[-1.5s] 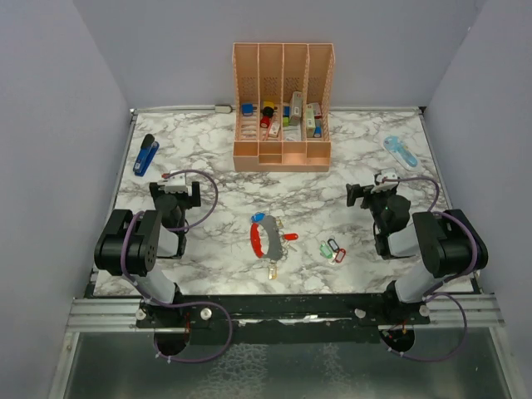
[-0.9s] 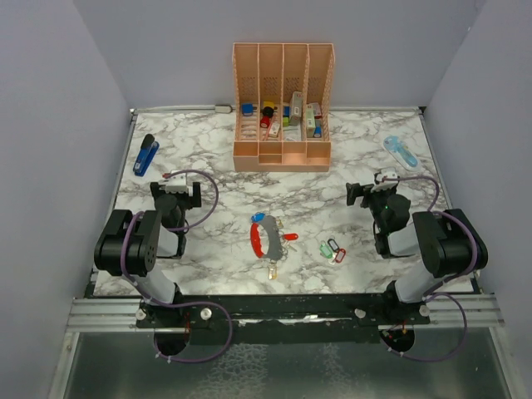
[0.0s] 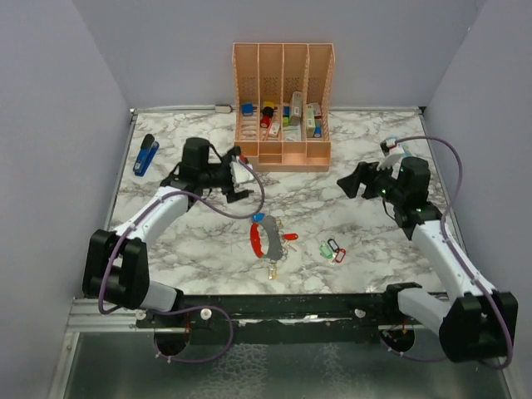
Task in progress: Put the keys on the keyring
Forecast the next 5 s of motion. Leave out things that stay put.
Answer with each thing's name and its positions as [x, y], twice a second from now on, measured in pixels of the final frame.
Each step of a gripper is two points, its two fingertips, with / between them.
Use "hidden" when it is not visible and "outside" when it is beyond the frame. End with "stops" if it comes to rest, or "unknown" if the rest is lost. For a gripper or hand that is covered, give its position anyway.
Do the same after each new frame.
key with black tag: [333, 246] [333, 246] [333, 246] [333, 246] [334, 244] [336, 240] [335, 237] [335, 229] [337, 236] [337, 241] [337, 242]
robot's left gripper: [248, 162]/[253, 190] [267, 188]/[266, 214] [277, 189]/[271, 214] [281, 208]/[270, 231] [282, 207]/[272, 230] [280, 208]/[273, 229] [265, 198]/[263, 218] [265, 200]/[263, 219] [276, 226]/[268, 242] [279, 246]/[274, 256] [283, 256]/[280, 263]
robot's right gripper: [339, 181]/[358, 178] [339, 218]/[353, 220] [323, 235]/[334, 235] [325, 236]/[334, 237] [327, 238]/[334, 238] [331, 235]/[332, 235] [331, 229]/[332, 229] [328, 221]/[329, 221] [332, 229]/[333, 229] [332, 233]/[333, 233] [333, 234]/[334, 234]

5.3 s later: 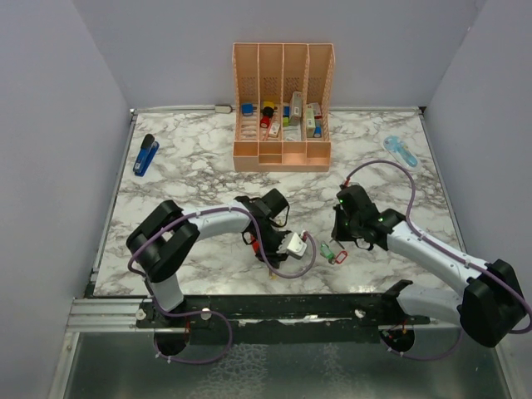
red-handled metal keyring with keys: [269, 239] [268, 239] [268, 239] [267, 239] [266, 236] [266, 234] [266, 234] [266, 234] [265, 233] stops
robot's left gripper: [283, 262]/[279, 269] [285, 256]/[282, 263] [286, 256]/[284, 262] [285, 256]/[285, 257] [283, 251]/[283, 251] [276, 226]/[276, 230] [261, 223]/[261, 227] [259, 223]/[259, 226] [256, 219]/[256, 222] [267, 211]/[268, 215] [270, 217]/[269, 221]
robot's right gripper: [333, 235]/[334, 235] [333, 235]/[334, 235] [333, 235]/[334, 235] [333, 235]/[334, 235] [329, 235]/[333, 235] [314, 229]/[328, 225] [286, 247]/[291, 244] [279, 252]/[284, 249] [277, 249]/[278, 248] [278, 240]/[279, 239] [276, 230]/[277, 229]

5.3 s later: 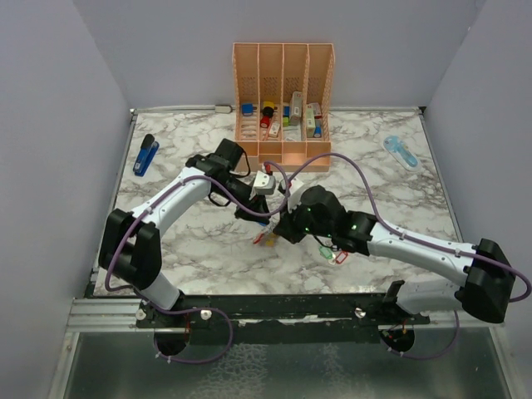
red-handled metal keyring with keys: [266, 232] [266, 234] [267, 236] [269, 239] [269, 240] stops
robot's left gripper: [271, 219]/[270, 223] [270, 226]/[269, 229] [272, 227]/[271, 230] [274, 231]/[273, 233] [273, 233]/[272, 235] [273, 232]/[272, 235] [273, 233]/[271, 237] [274, 234]/[272, 237] [273, 238]/[273, 238] stops
robot's right gripper: [274, 231]/[274, 230] [273, 233]/[274, 232] [272, 232]/[273, 231] [273, 233]/[274, 232] [273, 234]/[274, 234] [273, 235]/[274, 234] [272, 234]/[273, 234] [272, 235]/[273, 234] [272, 235]/[273, 234] [278, 233]/[280, 231] [287, 225]/[301, 217]

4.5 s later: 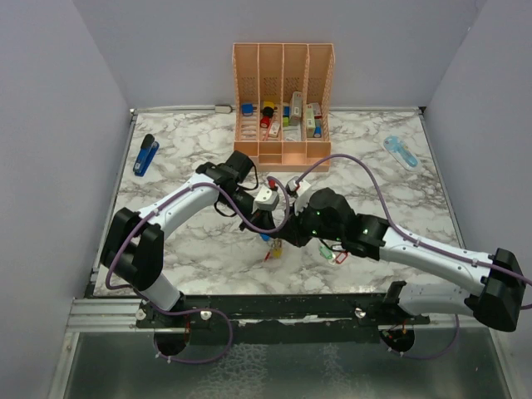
red-handled metal keyring with keys: [272, 243] [272, 242] [278, 232] [290, 209] [295, 200] [294, 203] [288, 206] stops
robot's left gripper: [277, 236]/[277, 236] [276, 238]/[276, 238] [278, 220]/[278, 220] [295, 183]/[295, 183] stops
robot's right gripper: [278, 233]/[279, 231] [287, 226]/[300, 218] [312, 231]/[326, 229] [327, 241]/[340, 243] [327, 250]/[339, 251] [327, 247]/[337, 248] [315, 240]/[324, 240] stops

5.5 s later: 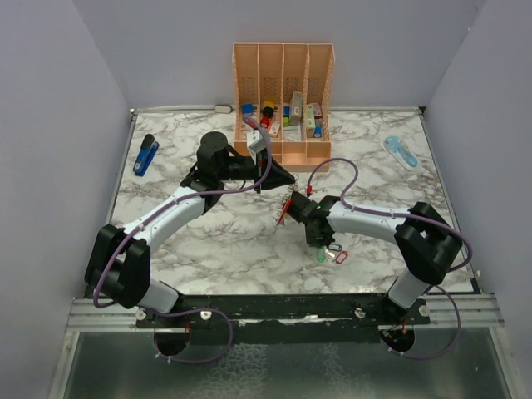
red-handled metal keyring with keys: [285, 207] [288, 213] [286, 216] [281, 216] [286, 225] [290, 228] [289, 227] stops
key with green tag: [321, 252] [322, 249] [313, 236] [302, 222] [293, 211] stops
robot's left gripper: [295, 179]/[295, 179] [295, 180]/[295, 180] [297, 177]/[297, 177] [289, 195]/[289, 195] [288, 201]/[288, 201] [290, 204]/[290, 204] stops
robot's right gripper: [318, 244]/[321, 244] [322, 242]/[323, 242] [326, 230]/[327, 230] [309, 210]/[311, 210] [295, 205]/[296, 204] [291, 203]/[292, 203] [294, 200]/[295, 199] [294, 200]/[295, 199] [297, 201]/[299, 201] stops

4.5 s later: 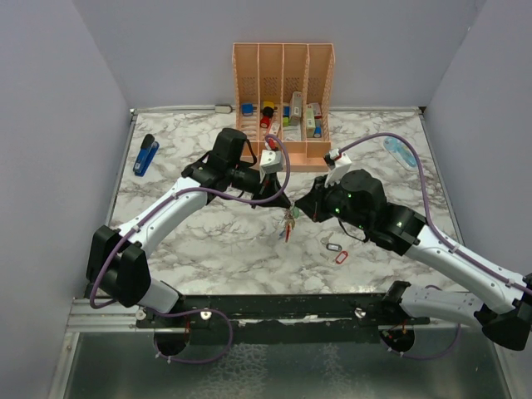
key with green tag: [295, 211] [297, 211] [297, 210] [296, 207] [297, 206] [298, 218] [298, 217] [298, 220] stops
robot's right gripper: [297, 201]/[298, 201] [300, 202]/[301, 202] [301, 205]/[302, 204] [298, 207]/[299, 207] [306, 210]/[312, 208] [302, 207]/[309, 204] [298, 200]/[304, 196] [295, 200]/[300, 198] [298, 204]/[301, 202] [298, 202]/[299, 202] [299, 207]/[300, 206]

